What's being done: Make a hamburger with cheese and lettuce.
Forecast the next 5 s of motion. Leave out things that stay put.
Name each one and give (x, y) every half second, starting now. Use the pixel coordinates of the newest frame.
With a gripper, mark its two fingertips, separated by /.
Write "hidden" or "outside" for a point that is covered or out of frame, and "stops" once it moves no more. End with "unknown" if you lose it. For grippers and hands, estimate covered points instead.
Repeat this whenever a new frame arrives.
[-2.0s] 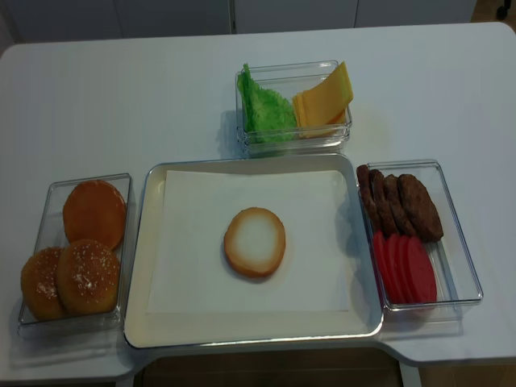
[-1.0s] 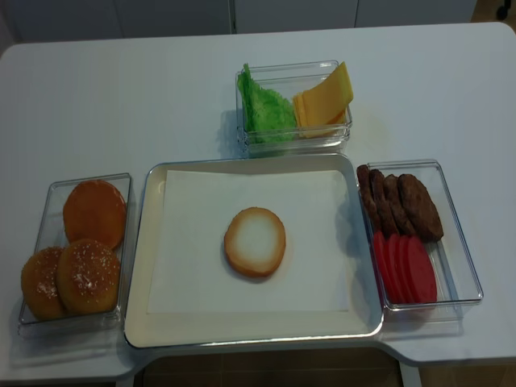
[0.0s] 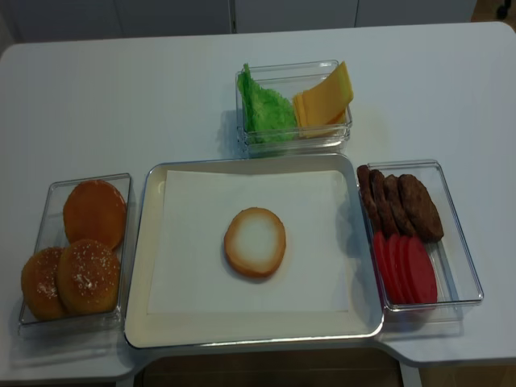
green lettuce leaf: (253, 102) (253, 102) (253, 102) (253, 102) (253, 102) (253, 102) (253, 102) (252, 102) (252, 102) (251, 96) (251, 73)
black robot gripper: outside outside (419, 61)/(431, 65) (327, 37)/(340, 40) (262, 51)/(274, 52) (245, 64)/(258, 66) (244, 78)/(257, 80) (248, 80)/(252, 81) (248, 81)/(252, 81) (248, 72)/(252, 73) (248, 43)/(252, 44)

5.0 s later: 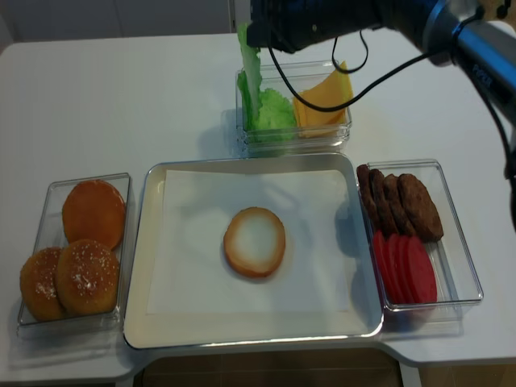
green lettuce leaf: (251, 71) (265, 44) (270, 104) (274, 164) (275, 177) (284, 187) (279, 201) (274, 214) (266, 225) (264, 229) (262, 233)
black robot gripper: (248, 41)/(252, 42) (260, 7)/(264, 7) (266, 69)/(270, 70) (272, 131)/(276, 132) (265, 147)/(269, 148) (267, 167)/(271, 167) (263, 178)/(267, 177) (259, 194)/(262, 192) (247, 210)/(250, 208) (243, 216)/(246, 213) (241, 220)/(245, 216)

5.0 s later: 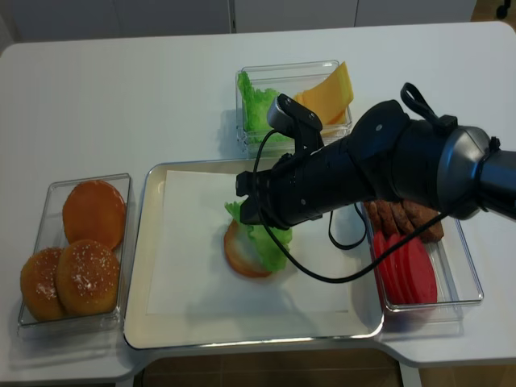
green lettuce leaf: (263, 232) (255, 238) stops
black robot gripper: (241, 220)/(244, 217) (235, 221)/(248, 211) (245, 217)/(261, 207) (312, 210)/(328, 205) (398, 230)/(410, 227) (484, 249)/(493, 249) outside outside outside outside outside

